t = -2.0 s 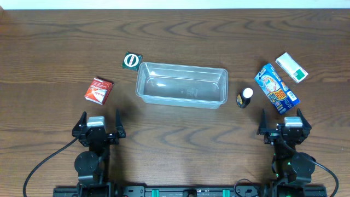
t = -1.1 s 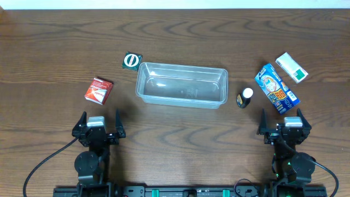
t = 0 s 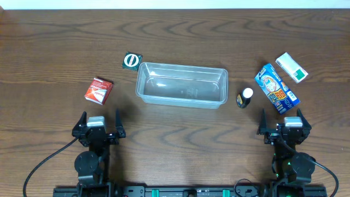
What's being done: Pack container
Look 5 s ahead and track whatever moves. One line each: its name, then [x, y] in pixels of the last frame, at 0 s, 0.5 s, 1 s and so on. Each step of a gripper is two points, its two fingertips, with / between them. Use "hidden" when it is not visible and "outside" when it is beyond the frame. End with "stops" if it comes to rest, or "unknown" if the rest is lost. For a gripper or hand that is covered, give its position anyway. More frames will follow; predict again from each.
blue printed box: [277, 89] [277, 89] [277, 89] [277, 89] [277, 89] [277, 89] [278, 81] [266, 57] [213, 64] [196, 76] [198, 77]
robot's right gripper: [265, 110]/[297, 110] [264, 110]/[295, 110] [270, 92]/[303, 90] [274, 72]/[306, 67] [271, 82]/[297, 78] [270, 89]/[281, 87] [281, 88]/[281, 88] [260, 43]/[260, 43] [202, 62]/[202, 62] [194, 74]/[194, 74] [196, 75]/[196, 75]

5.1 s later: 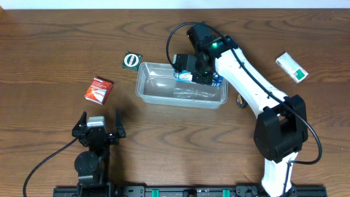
blue printed box: [199, 78] [200, 77] [199, 79] [198, 83] [197, 90] stops
robot's right gripper: [197, 75]/[197, 75] [200, 74]/[200, 74] [199, 78]/[199, 70] [201, 84]/[201, 78] [191, 90]/[192, 82] [222, 75]/[231, 64] [252, 63]/[269, 57] [293, 55]/[312, 50] [285, 67]/[304, 59] [281, 71]/[299, 63] [284, 72]/[293, 68]

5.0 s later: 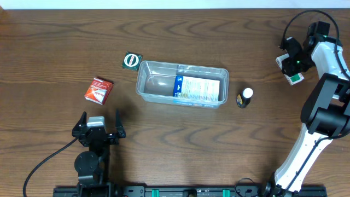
white and green box: [290, 69] [290, 69] [258, 33] [209, 53] [195, 70] [198, 81] [200, 87] stops
robot's right gripper: [284, 72]/[293, 68] [285, 71]/[293, 68] [254, 35]/[261, 29] [195, 64]/[198, 54] [194, 76]/[196, 65] [195, 87]/[197, 77] [203, 88]/[206, 76] [200, 91]/[202, 83] [224, 85]/[235, 78] [251, 88]/[265, 87] [245, 93]/[261, 92]

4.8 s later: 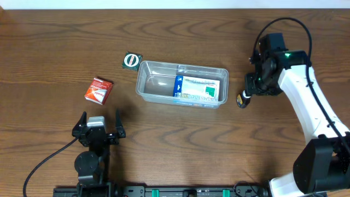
dark bottle with white cap: [244, 98] [244, 98] [244, 97] [240, 69] [215, 52] [180, 55] [175, 67] [171, 75] stops
robot's right gripper: [247, 91]/[263, 90] [243, 94]/[255, 94] [245, 92]/[250, 91] [250, 68]/[255, 67] [214, 42]/[220, 40] [170, 57]/[176, 54] [164, 67]/[170, 65] [169, 70]/[174, 69] [171, 69]/[177, 68] [169, 71]/[178, 69] [166, 69]/[179, 67]

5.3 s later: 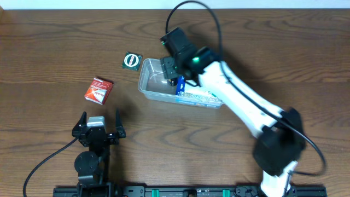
small red box: [99, 90] [99, 90] [99, 90] [99, 90] [99, 90] [99, 90] [99, 90] [100, 90] [103, 91] [117, 83] [137, 71]
robot's left gripper: [86, 112]/[116, 111] [84, 112]/[114, 111] [82, 112]/[113, 111] [84, 113]/[115, 112] [79, 93]/[109, 94] [77, 81]/[104, 82] [85, 84]/[109, 88] [89, 86]/[111, 90] [94, 90]/[107, 92] [95, 74]/[110, 76] [129, 70]/[144, 73]
robot's right gripper: [166, 66]/[185, 61] [248, 34]/[278, 38] [300, 47]/[329, 58] stops

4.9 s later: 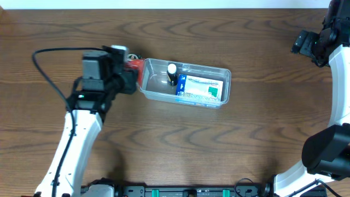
small red box: [133, 72] [153, 70] [161, 74] [159, 77] [156, 86] stops
robot's left gripper: [121, 69]/[136, 72] [142, 67]/[157, 70] [150, 72]/[164, 74] [149, 75]/[163, 77] [146, 71]/[166, 75] [146, 74]/[163, 76] [150, 84]/[155, 85] [149, 84]/[154, 86] [136, 55]/[162, 63] [93, 38]/[121, 42] [105, 49]/[129, 53]

